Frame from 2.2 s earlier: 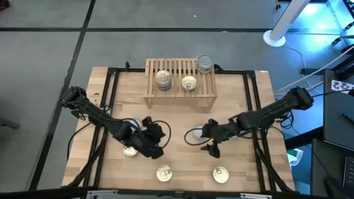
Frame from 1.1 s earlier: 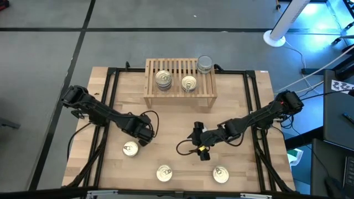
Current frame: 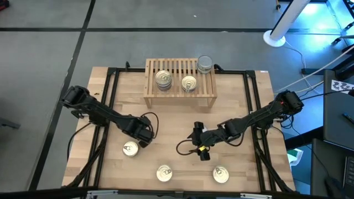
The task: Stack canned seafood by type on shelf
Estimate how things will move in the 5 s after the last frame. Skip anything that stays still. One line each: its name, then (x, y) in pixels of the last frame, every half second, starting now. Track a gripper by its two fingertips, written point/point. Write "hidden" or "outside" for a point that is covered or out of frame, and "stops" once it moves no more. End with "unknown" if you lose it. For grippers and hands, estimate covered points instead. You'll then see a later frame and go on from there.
silver can with plain lid: hidden hidden hidden hidden hidden (143, 133) (145, 134) (146, 134) (150, 137) (155, 139) (157, 140)
robot's left gripper: (139, 130)/(141, 133) (138, 129)/(141, 132) (143, 132)/(145, 135) (150, 136)/(152, 139) (161, 140)/(163, 143) (146, 129)/(148, 132) (136, 127)/(138, 129) (138, 129)/(141, 132) (145, 133)/(146, 134) (147, 134)/(147, 134) (153, 135)/(153, 135)
robot's right gripper: (190, 151)/(188, 139) (190, 151)/(188, 139) (190, 151)/(188, 139) (190, 151)/(188, 139) (190, 151)/(188, 139) (186, 153)/(183, 140) (177, 152)/(174, 140) (174, 154)/(170, 142) (174, 154)/(170, 143) (172, 154)/(167, 146) (168, 153)/(163, 147)

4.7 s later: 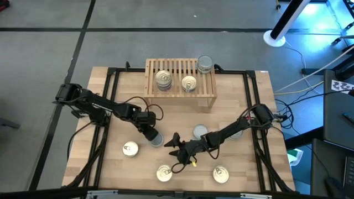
silver can with plain lid: (157, 140) (158, 140) (159, 140) (159, 140) (159, 140) (161, 141) (164, 142) (166, 141) (167, 143) (167, 144) (171, 144)
robot's left gripper: (151, 135)/(151, 135) (153, 135)/(153, 135) (153, 135)/(153, 135) (154, 135)/(154, 135) (154, 136)/(154, 136) (156, 137)/(156, 137) (159, 137)/(159, 137) (161, 136)/(161, 136) (162, 138)/(162, 138) (161, 138)/(161, 138) (164, 137)/(165, 138)
robot's right gripper: (169, 153)/(165, 146) (168, 152)/(163, 146) (167, 149)/(162, 142) (168, 148)/(163, 142) (168, 148)/(163, 142) (168, 149)/(163, 143) (169, 150)/(163, 143) (170, 149)/(165, 143) (170, 143)/(166, 137) (169, 142)/(167, 139) (172, 144)/(171, 141)

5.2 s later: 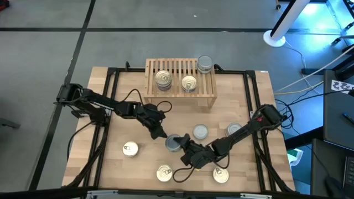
silver can with plain lid: (174, 143) (193, 118) (212, 85) (209, 76) (205, 67) (202, 61) stops
robot's left gripper: (167, 136)/(167, 138) (170, 138)/(170, 139) (182, 124)/(182, 124) (189, 80)/(189, 80) (198, 62)/(198, 62) (204, 60)/(204, 60) (203, 62)/(203, 62) stops
robot's right gripper: (175, 140)/(174, 138) (195, 117)/(195, 114) (214, 85)/(216, 81) (213, 62)/(215, 57) (208, 60)/(209, 55) (206, 62)/(207, 57) (208, 60)/(209, 56) (207, 61)/(208, 56) stops

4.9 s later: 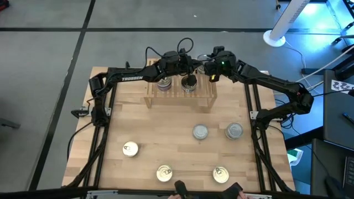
robot's left gripper: (202, 64)/(202, 64) (200, 61)/(201, 61) (204, 67)/(204, 67) (206, 65)/(206, 65) (204, 62)/(204, 62) (204, 61)/(204, 61) (204, 61)/(204, 61) (204, 61)/(204, 61) (204, 60)/(204, 60) (204, 85)/(204, 85) (199, 125)/(199, 125)
robot's right gripper: (207, 64)/(208, 55) (207, 63)/(208, 55) (207, 63)/(208, 55) (207, 64)/(208, 55) (206, 64)/(207, 56) (205, 66)/(205, 57) (202, 68)/(202, 60) (203, 68)/(203, 60) (209, 71)/(211, 62) (209, 93)/(209, 83) (210, 115)/(209, 105)

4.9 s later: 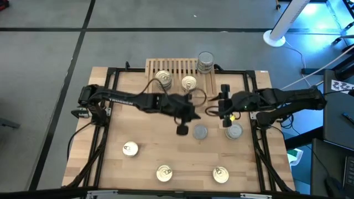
gold pull-tab can: (164, 173) (164, 173) (164, 173) (164, 173) (164, 173) (164, 173) (164, 173) (165, 172) (171, 162) (175, 153) (177, 147)
robot's left gripper: (200, 119)/(200, 119) (194, 144)/(193, 145) (174, 152)/(174, 154) (164, 155)/(165, 161) (160, 164)/(161, 169) (160, 164)/(162, 169) (162, 163)/(163, 166) (163, 164)/(163, 164) (167, 156)/(167, 156) (172, 144)/(172, 144) (173, 140)/(173, 140)
robot's right gripper: (209, 111)/(209, 101) (213, 126)/(211, 116) (203, 133)/(201, 123) (200, 143)/(196, 134) (200, 143)/(196, 135) (196, 145)/(192, 136) (197, 148)/(192, 140) (197, 148)/(192, 140) (197, 148)/(192, 140) (196, 146)/(192, 138) (193, 146)/(187, 135)

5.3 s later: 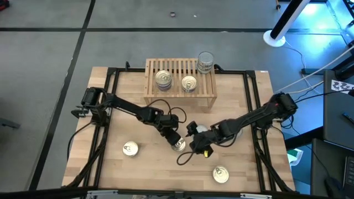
robot's left gripper: (173, 138)/(174, 138) (174, 137)/(174, 137) (174, 137)/(174, 137) (174, 137)/(174, 137) (174, 136)/(174, 136) (174, 137)/(174, 137) (175, 138)/(175, 138) (176, 139)/(176, 139) (176, 137)/(176, 138) (179, 138)/(179, 138) (180, 142)/(180, 142)
robot's right gripper: (193, 147)/(186, 137) (195, 147)/(189, 138) (193, 147)/(188, 139) (191, 150)/(186, 143) (189, 150)/(184, 145) stops

